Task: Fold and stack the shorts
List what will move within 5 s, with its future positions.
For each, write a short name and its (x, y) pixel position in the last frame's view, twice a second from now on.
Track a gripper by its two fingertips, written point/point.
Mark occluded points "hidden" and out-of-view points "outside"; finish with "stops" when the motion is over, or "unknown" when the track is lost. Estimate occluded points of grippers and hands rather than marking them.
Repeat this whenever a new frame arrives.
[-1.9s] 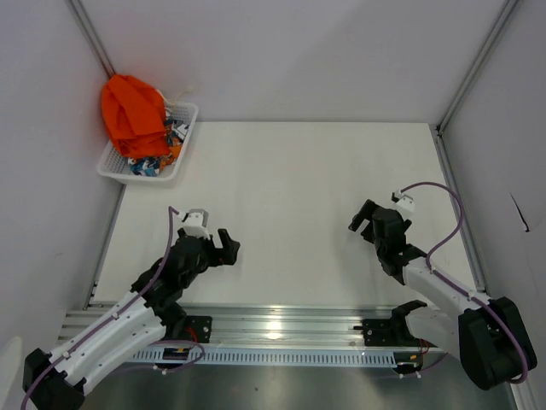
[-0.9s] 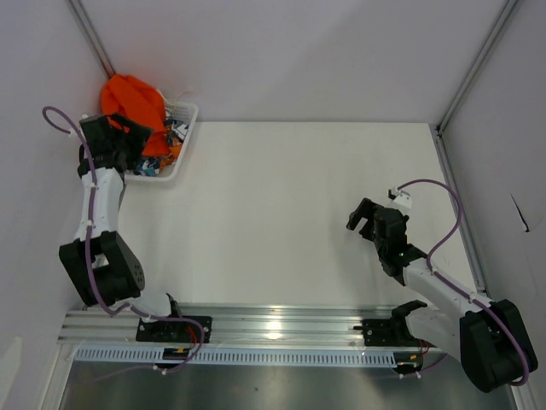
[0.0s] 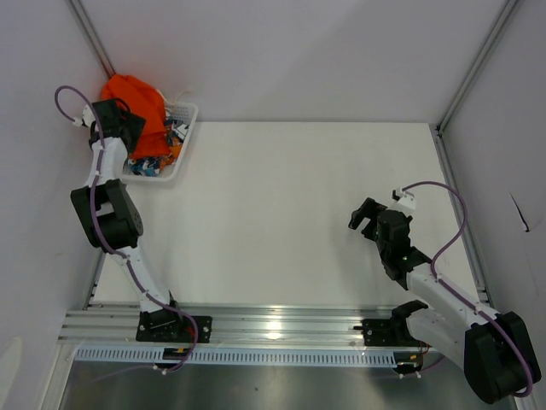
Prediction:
orange shorts: (135, 115) (135, 115) (136, 115) (174, 115) (217, 135) (257, 216) (256, 216) (256, 218) (258, 220) (268, 219) (294, 214)
robot's left gripper: (135, 144)/(143, 124) (136, 135)/(138, 128) (141, 121)/(141, 121) (149, 46)/(149, 46) (165, 48)/(165, 48) (281, 166)/(284, 165) (251, 153)/(276, 144) (201, 213)/(228, 205) (197, 241)/(224, 232) (196, 245)/(222, 234) (224, 239)/(249, 235)
robot's right gripper: (354, 213)/(379, 223) (355, 212)/(380, 222) (355, 212)/(380, 222) (355, 214)/(380, 224) (355, 214)/(380, 224) (349, 215)/(374, 222) (327, 224)/(349, 222) (261, 213)/(285, 204) (250, 200)/(271, 199) (278, 193)/(278, 193) (345, 193)/(345, 193)

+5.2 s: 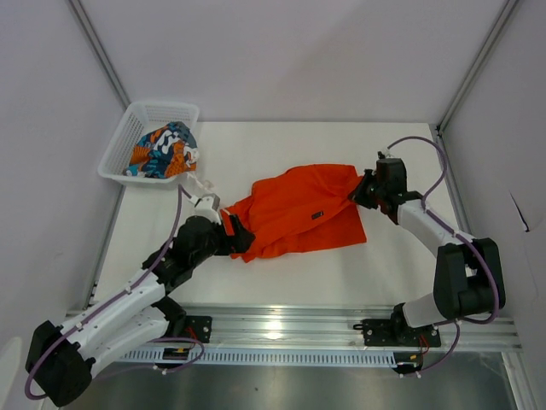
orange shorts: (302, 212) (308, 210) (311, 209) (311, 208) (310, 208) (305, 209) (300, 211) (286, 214) (280, 215) stops
robot's left gripper: (228, 237)/(253, 235) (232, 245)/(256, 246) (241, 247)/(261, 249) (252, 246)/(266, 247) (250, 235)/(264, 234) (264, 235)/(269, 235) (252, 219)/(252, 219) (218, 210)/(218, 210) (219, 225)/(219, 225) stops
robot's right gripper: (349, 196)/(349, 196) (366, 203)/(366, 203) (368, 203)/(368, 203) (365, 203)/(365, 203) (365, 203)/(365, 203) (364, 205)/(364, 205) (362, 206)/(362, 206) (350, 203)/(362, 211) (347, 203)/(358, 211) (347, 200)/(355, 210) (352, 205)/(352, 205)

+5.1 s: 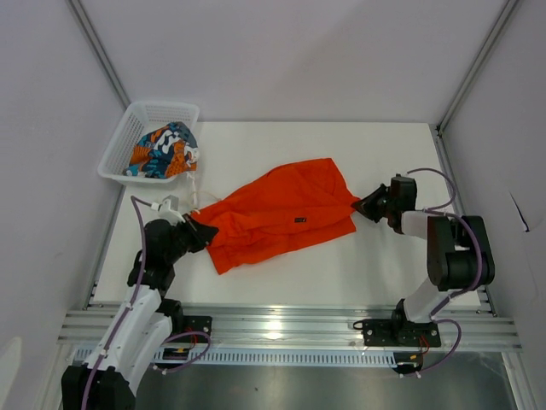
orange shorts: (280, 215) (285, 217) (293, 211) (301, 201) (298, 216) (298, 228) (305, 234) (309, 237) stops
blue and orange patterned shorts: (164, 151) (164, 151) (165, 155) (171, 178) (178, 215) (185, 237) (190, 232) (194, 228) (194, 228) (190, 225) (184, 219)
white plastic basket: (149, 143) (149, 143) (151, 145) (155, 150) hidden hidden hidden hidden (186, 182) (184, 181) (181, 181)
robot's left gripper: (216, 229)/(216, 229) (217, 212)/(217, 212) (208, 186)/(208, 186) (138, 221)/(138, 221) (154, 189)/(154, 189) (216, 153)/(216, 153) (242, 153)/(242, 153) (221, 138)/(237, 124) (188, 201)/(214, 188) (175, 223)/(203, 210) (183, 215)/(183, 215)
robot's right gripper: (353, 204)/(353, 204) (377, 182)/(377, 182) (421, 153)/(421, 153) (525, 182)/(525, 182) (504, 143)/(504, 143) (425, 146)/(425, 146) (399, 150)/(399, 150) (367, 131)/(387, 146) (324, 184)/(348, 190) (324, 210)/(347, 214) (324, 208)/(347, 213)

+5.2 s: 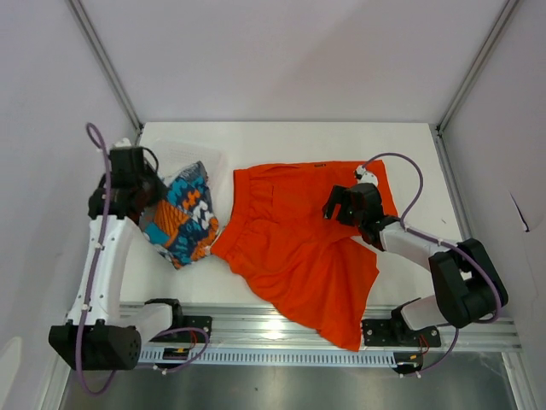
orange shorts: (309, 237) (302, 239) (287, 241) (273, 242) (273, 242) (273, 242) (273, 242) (274, 242) (278, 241) (295, 241) (318, 242)
blue and orange patterned shorts: (181, 217) (142, 170) (117, 150) (125, 161) (125, 155) (126, 151) (130, 152) (133, 153) (136, 153) (134, 152) (131, 150)
white plastic basket: (179, 180) (156, 175) (148, 176) stops
robot's left gripper: (162, 190)/(162, 190) (123, 141)/(123, 141) (81, 113)/(81, 113) (96, 127)/(96, 127) (99, 119)/(99, 119) (108, 118)/(108, 118) (112, 119)/(112, 119) (116, 121)/(116, 121) (118, 120)/(118, 120) (110, 110)/(110, 110) (105, 107)/(105, 107)
robot's right gripper: (324, 208)/(347, 213) (324, 210)/(347, 215) (323, 213)/(346, 218) (292, 219)/(314, 217) (203, 224)/(227, 214) (200, 237)/(224, 226) (192, 230)/(218, 222) (175, 214)/(202, 210) (198, 220)/(220, 219) (220, 214)/(237, 214) (256, 218)/(278, 217)

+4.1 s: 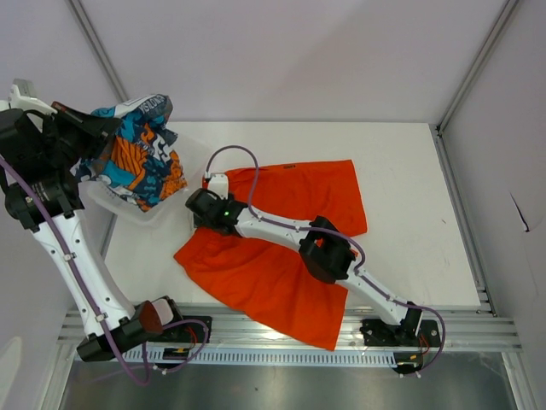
orange shorts: (279, 241) (302, 241) (325, 242) (330, 242) stops
blue and orange patterned shorts: (136, 153) (133, 151) (130, 150) (134, 151) (150, 159) stops
robot's left gripper: (119, 119)/(119, 119) (106, 106)/(106, 106) (107, 111)/(107, 111) (115, 113)/(115, 113) (137, 147)/(150, 122) (175, 145)/(200, 127) (230, 178)/(254, 167) (252, 182)/(273, 172) (263, 181)/(266, 180) (250, 168)/(250, 168) (258, 175)/(274, 165)
robot's right gripper: (202, 218)/(223, 216) (237, 214)/(253, 214) (249, 214)/(275, 212) (234, 197)/(262, 193) (287, 196)/(314, 196) (372, 196)/(389, 208) (392, 200)/(404, 213) (392, 203)/(401, 213) (392, 202)/(400, 211) (391, 201)/(398, 209) (379, 191)/(387, 198)

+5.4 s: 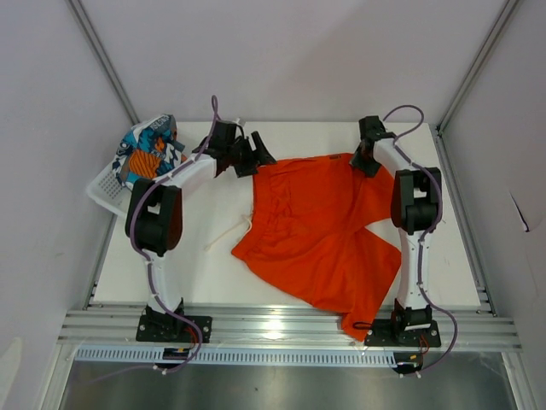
orange shorts: (324, 232) (323, 230) (316, 225) (305, 219) (300, 216) (300, 216) (303, 216) (305, 215) (306, 214) (307, 213) (316, 209)
robot's left gripper: (259, 172)/(276, 163) (275, 170)/(289, 161) (267, 172)/(281, 163) (248, 165)/(265, 154) (240, 154)/(262, 142) (224, 202)/(248, 192) (216, 222)/(240, 212) (216, 232)/(240, 223) (209, 238)/(233, 229) (212, 236)/(235, 228) (233, 227)/(241, 225)
robot's right gripper: (356, 170)/(367, 176) (367, 167)/(381, 175) (372, 176)/(390, 187) (362, 185)/(382, 196) (361, 216)/(372, 222) (359, 221)/(372, 227) (366, 229)/(367, 230) (372, 224)/(372, 225) (374, 222)/(374, 222) (374, 220)/(374, 221) (377, 209)/(380, 212)

